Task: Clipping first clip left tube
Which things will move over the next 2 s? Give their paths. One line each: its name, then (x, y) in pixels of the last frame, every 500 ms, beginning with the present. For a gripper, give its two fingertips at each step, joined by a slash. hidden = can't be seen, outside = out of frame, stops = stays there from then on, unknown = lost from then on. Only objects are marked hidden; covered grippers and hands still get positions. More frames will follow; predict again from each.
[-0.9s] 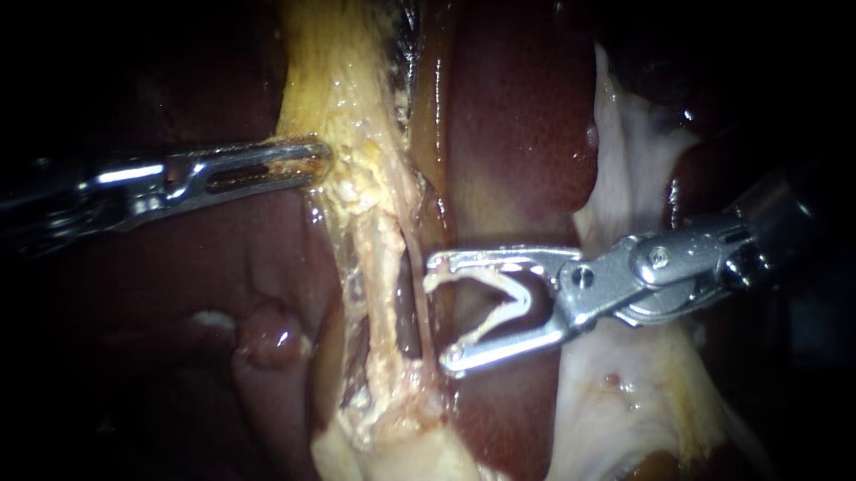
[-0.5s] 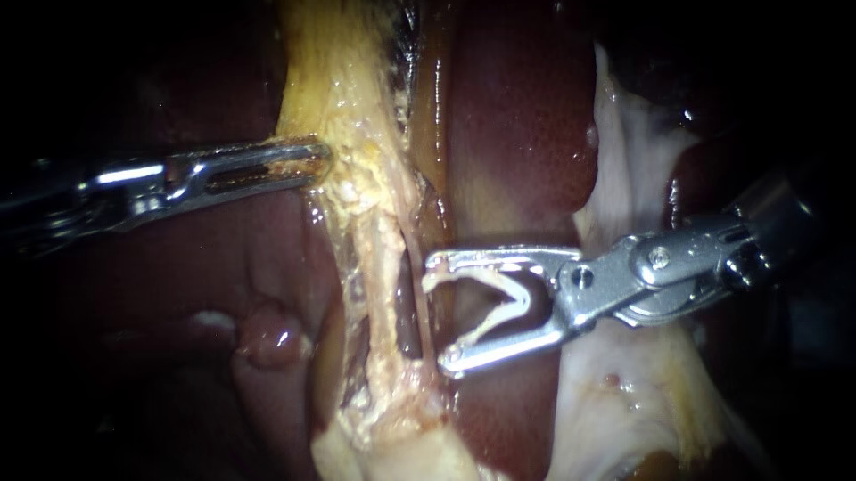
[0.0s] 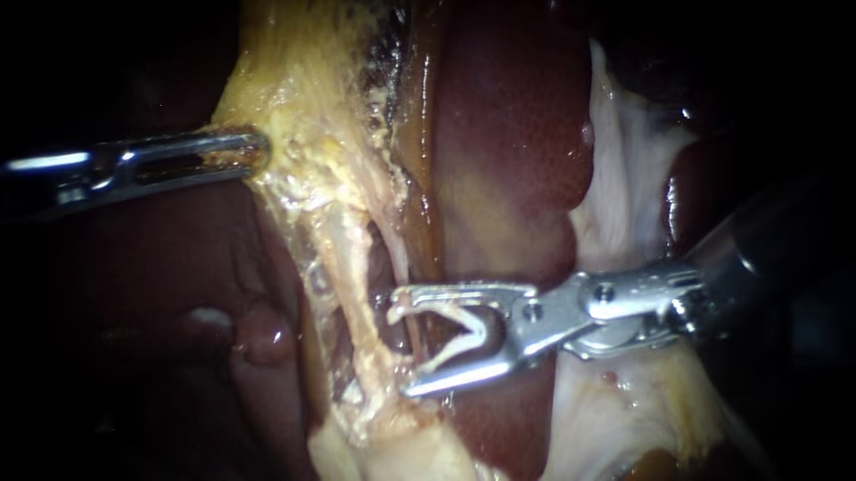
white surgical clip: (441, 334) (412, 326) (385, 346) (361, 381) (344, 386)
left gripper: (267, 144)/(265, 160) (262, 154)/(260, 170) (259, 161)/(257, 177) stops
right gripper: (392, 297)/(405, 390) (368, 294)/(376, 378) (344, 321)/(352, 396) (315, 361)/(330, 431) (301, 379)/(311, 416)

